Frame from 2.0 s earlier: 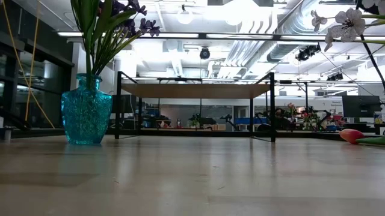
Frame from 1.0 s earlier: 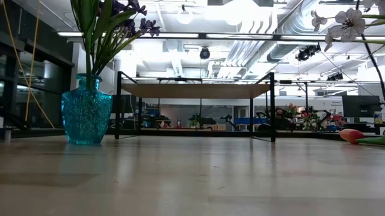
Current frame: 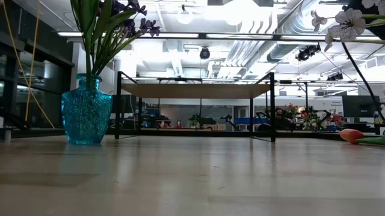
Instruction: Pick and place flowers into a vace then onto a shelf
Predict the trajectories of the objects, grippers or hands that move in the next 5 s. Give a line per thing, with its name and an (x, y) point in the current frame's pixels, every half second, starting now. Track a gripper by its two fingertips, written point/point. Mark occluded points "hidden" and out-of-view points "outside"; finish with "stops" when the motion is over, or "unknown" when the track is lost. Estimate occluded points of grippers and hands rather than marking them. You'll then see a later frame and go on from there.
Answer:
white flower bunch: (355, 24) (355, 24) (350, 26) (345, 22) (343, 18) (346, 22) (355, 31) (356, 31) (356, 31) (353, 32) (350, 33)
amber glass vase: hidden hidden hidden hidden hidden hidden hidden hidden (384, 114) (383, 116) (380, 121)

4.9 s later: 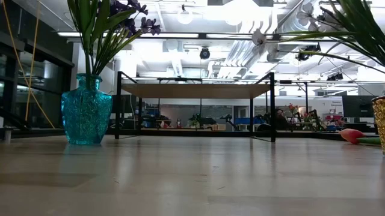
pink tulip: (362, 138) (362, 138) (358, 137) (338, 134) (344, 137) (341, 131) (338, 126) (335, 117) (333, 86) (319, 46) hidden
robot's right gripper: outside outside outside outside outside outside outside outside outside outside (372, 3)/(372, 3)

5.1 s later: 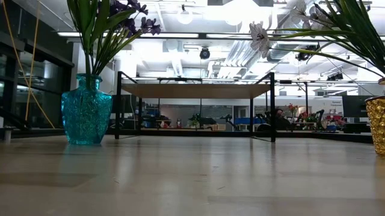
pink tulip: hidden hidden hidden hidden hidden hidden hidden hidden hidden (364, 15) (356, 18)
robot's right gripper: outside outside outside outside outside outside outside outside outside (376, 41)/(376, 41) (375, 11)/(375, 11)

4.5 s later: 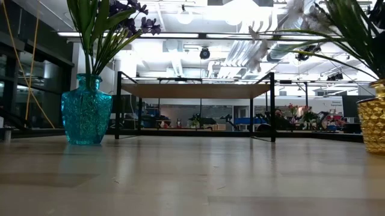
white flower bunch: (344, 33) (341, 32) (339, 30) (338, 30) (339, 29) (342, 26) (349, 21) (355, 15) (362, 12) (360, 13) (356, 14)
pink tulip: (364, 15) (356, 18) (348, 20) (345, 21) (340, 24) (336, 28) (341, 28) (346, 28) (349, 29) (347, 30) (346, 30)
robot's right gripper: (376, 41)/(376, 41) (375, 11)/(375, 11) (370, 20)/(370, 20) (362, 34)/(362, 34) (355, 34)/(355, 34) (350, 44)/(350, 44) (361, 53)/(361, 53) (380, 65)/(380, 65) outside outside outside

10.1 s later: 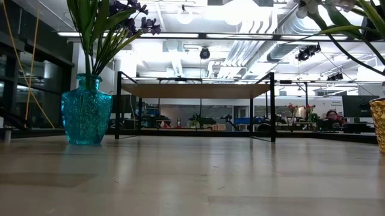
white flower bunch: (352, 15) (355, 14) (359, 12) (365, 10) (371, 8) (378, 6) stops
pink tulip: (343, 32) (344, 31) (345, 30) (348, 27) (352, 24) (356, 22) (351, 22) stops

